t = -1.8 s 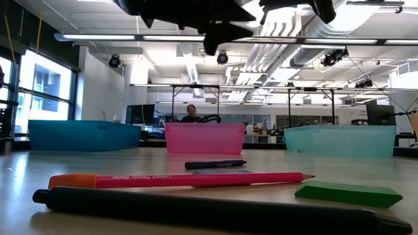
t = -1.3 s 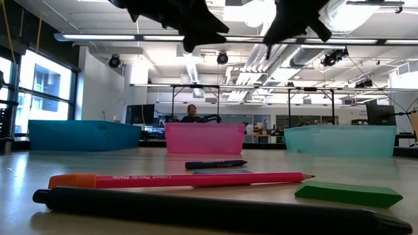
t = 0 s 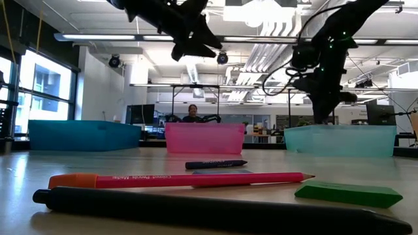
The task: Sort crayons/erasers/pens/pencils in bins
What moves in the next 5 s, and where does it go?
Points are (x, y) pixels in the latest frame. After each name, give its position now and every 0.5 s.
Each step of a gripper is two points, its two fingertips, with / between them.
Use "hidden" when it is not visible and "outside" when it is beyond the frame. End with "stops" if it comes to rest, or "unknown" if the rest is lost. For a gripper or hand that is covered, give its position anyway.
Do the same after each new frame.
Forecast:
robot's left gripper: (216, 55)/(221, 48) (173, 55)/(178, 53) (143, 45)/(148, 41) (137, 69)/(141, 63) (137, 75)/(140, 69) stops
robot's right gripper: (317, 122)/(317, 122) (329, 139)/(329, 140) (328, 142)/(337, 143) (304, 113)/(312, 116) (264, 56)/(271, 63) (257, 34)/(263, 40) (293, 59)/(296, 65) (318, 50)/(321, 62) (306, 20)/(309, 40) (282, 27)/(291, 55) (317, 97)/(318, 109)

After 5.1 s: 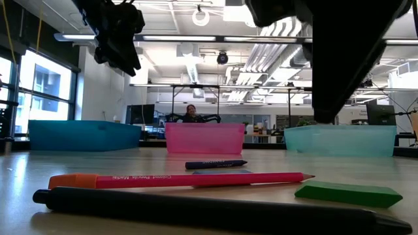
green eraser: (348, 194) (348, 194) (348, 194) (348, 194) (358, 191) (374, 186) (374, 186) (375, 185) (294, 118) (229, 75) (206, 78)
robot's left gripper: (135, 76)/(140, 70) (135, 76)/(140, 70) (135, 76)/(140, 70) (135, 76)/(139, 71) (134, 77)/(138, 72) (134, 77)/(138, 72) (134, 77)/(138, 72) (124, 81)/(128, 77) (120, 83)/(122, 79) (111, 80)/(113, 78) (109, 72)/(113, 70)
robot's right gripper: (320, 112)/(321, 122) (322, 141)/(326, 148) (334, 170)/(332, 171) (343, 205)/(342, 198) (375, 223)/(376, 210) (381, 218)/(385, 206) (375, 220)/(380, 209) (375, 215)/(377, 211) (313, 141)/(316, 141) (223, 66)/(228, 68) (203, 80)/(207, 80)

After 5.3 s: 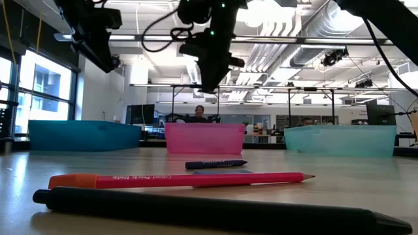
green eraser: (207, 91) (207, 123) hidden hidden hidden hidden hidden hidden hidden hidden hidden
robot's left gripper: (110, 72)/(113, 70) (111, 72)/(115, 70) (111, 72)/(115, 69) (111, 72)/(115, 69) (112, 72)/(115, 69) (111, 72)/(115, 69) (136, 49)/(136, 40) (149, 1)/outside outside (153, 13)/outside (140, 53)/(142, 29)
robot's right gripper: (206, 91)/(209, 91) (205, 121)/(208, 121) (202, 133)/(205, 133) (201, 133)/(210, 134) (199, 114)/(212, 116) (193, 88)/(203, 93) (224, 78)/(228, 80) (240, 32)/(244, 34) (261, 46)/(263, 44) (288, 61)/(291, 61) (292, 64)/(297, 64)

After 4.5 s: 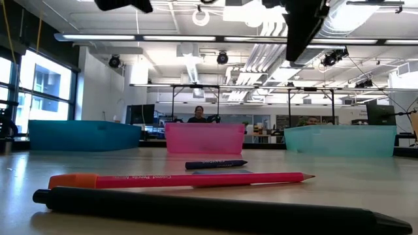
pink pencil with orange cap: (180, 180) (180, 180) (180, 180) (180, 180) (180, 181) (180, 181) (180, 181) (176, 181) (170, 180) (181, 170) (176, 129)
black click pen: (221, 212) (221, 212) (221, 212) (216, 211) (194, 204) (185, 200) stops
robot's left gripper: (153, 13)/outside (140, 53)/(142, 29) (111, 122)/(114, 114) (102, 158)/(104, 158) (101, 195)/(97, 206) (107, 196)/(99, 207) (120, 167)/(109, 176) (107, 174)/(88, 181) (120, 192)/(104, 206) (114, 199)/(108, 206) (104, 157)/(103, 157)

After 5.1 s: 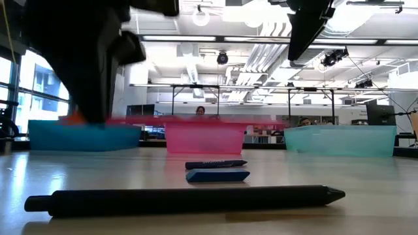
pink pencil with orange cap: (175, 121) (163, 55) (121, 83) (104, 102) (100, 115) hidden hidden hidden hidden hidden hidden
robot's left gripper: (106, 136)/(106, 136) (125, 62)/(125, 62) (100, 86)/(100, 86) (86, 103)/(86, 103) (83, 114)/(83, 114) (83, 126)/(85, 126) (81, 123)/(87, 124) (89, 109)/(95, 108) (123, 61)/(127, 58) (116, 57)/(120, 51) (97, 54)/(101, 48)
robot's right gripper: (291, 61)/(295, 61) (287, 60)/(292, 58) (273, 54)/(278, 54) (233, 27)/(241, 37) (226, 29)/(237, 40) (225, 30)/(236, 42) (221, 25)/(233, 39) outside/(212, 10) outside outside outside/(225, 3)

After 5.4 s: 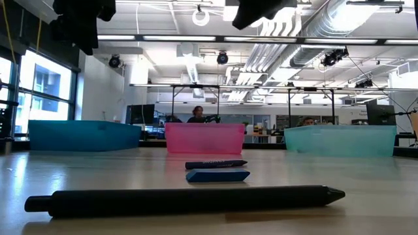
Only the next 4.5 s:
black click pen: (185, 200) (185, 200) (185, 200) (185, 200) (186, 200) (201, 201) (256, 134) (331, 93) (378, 66) (396, 40)
robot's right gripper: (249, 2)/(239, 27) (292, 48)/(264, 71) (299, 147)/(262, 148) (307, 226)/(279, 206) (329, 230)/(315, 220) (343, 226)/(338, 223) (371, 155)/(366, 155) (403, 90)/(399, 91) outside outside

